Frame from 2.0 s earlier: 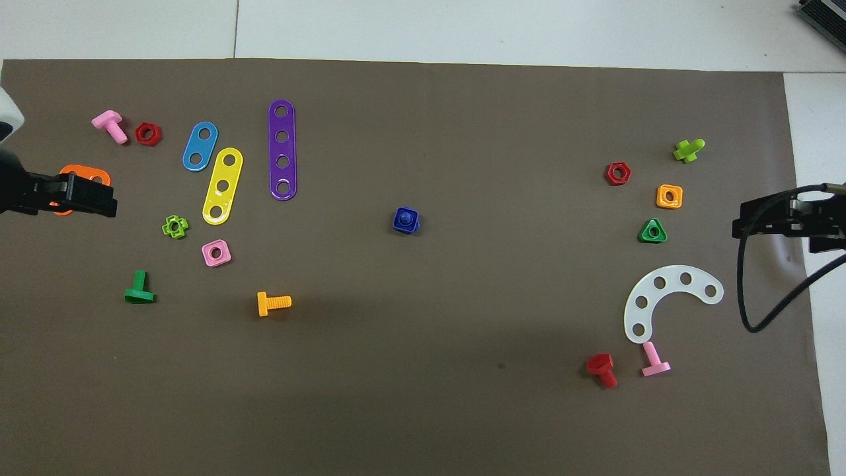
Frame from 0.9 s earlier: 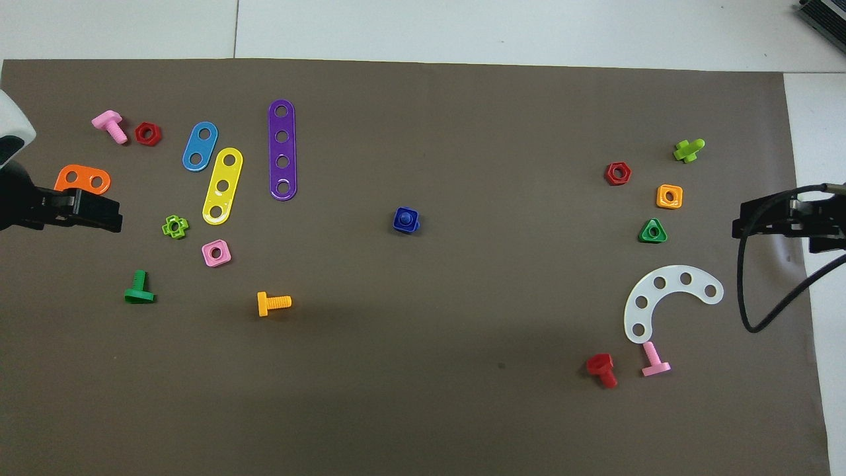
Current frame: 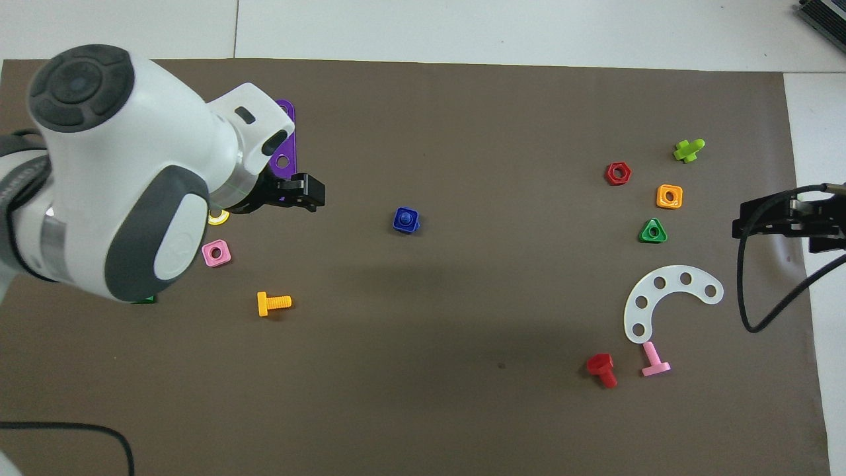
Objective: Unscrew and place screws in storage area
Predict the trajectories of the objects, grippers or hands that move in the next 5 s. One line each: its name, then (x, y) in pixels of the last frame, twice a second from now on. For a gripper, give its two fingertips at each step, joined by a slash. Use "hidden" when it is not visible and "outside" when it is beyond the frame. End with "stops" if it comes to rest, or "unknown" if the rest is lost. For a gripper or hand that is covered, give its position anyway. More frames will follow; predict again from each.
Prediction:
robot's left gripper: (316, 199)/(255, 202) (393, 188)/(341, 192) (422, 190)/(376, 190) (422, 203)/(382, 202) (424, 214)/(387, 211) (426, 218)/(391, 215) (424, 220)/(392, 216) (420, 222)/(389, 217) (417, 222)/(391, 218) (413, 221)/(391, 218) (412, 209)/(389, 207)

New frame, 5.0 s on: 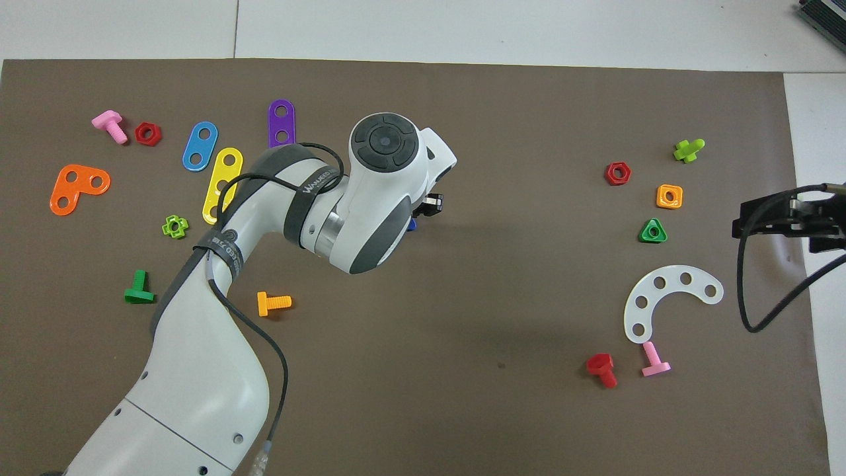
blue square nut: hidden (338, 183) (281, 205) (280, 227) stops
robot's left gripper: (412, 209)/(389, 207) (346, 176)/(322, 176) (289, 210)/(265, 207) (289, 229)/(266, 226) (275, 210)/(227, 206) (193, 213)/(136, 212) (136, 241)/(67, 241) (110, 241)/(33, 239) (109, 238)/(32, 237) (75, 210)/outside (100, 196)/(24, 196)
robot's right gripper: (813, 243)/(739, 229) (813, 243)/(739, 229) (813, 243)/(739, 229) (807, 241)/(734, 229) (625, 203)/(563, 197) (451, 201)/(401, 191) (426, 202)/(386, 197) (421, 214)/(392, 210) (416, 214)/(396, 212) (414, 207)/(404, 206) (564, 163)/(554, 162)

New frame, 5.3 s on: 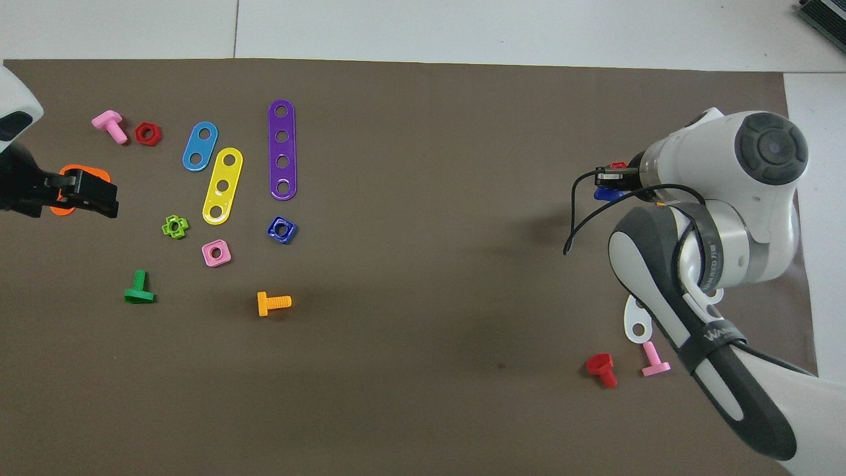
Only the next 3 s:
blue triangular-head screw: (608, 190) (610, 210) (611, 225) stops
robot's right gripper: (623, 186)/(613, 185) (627, 211)/(618, 211) (626, 219)/(610, 218) (697, 200)/(642, 191) (814, 248)/(745, 235) outside/(791, 224) (838, 240)/(763, 229)

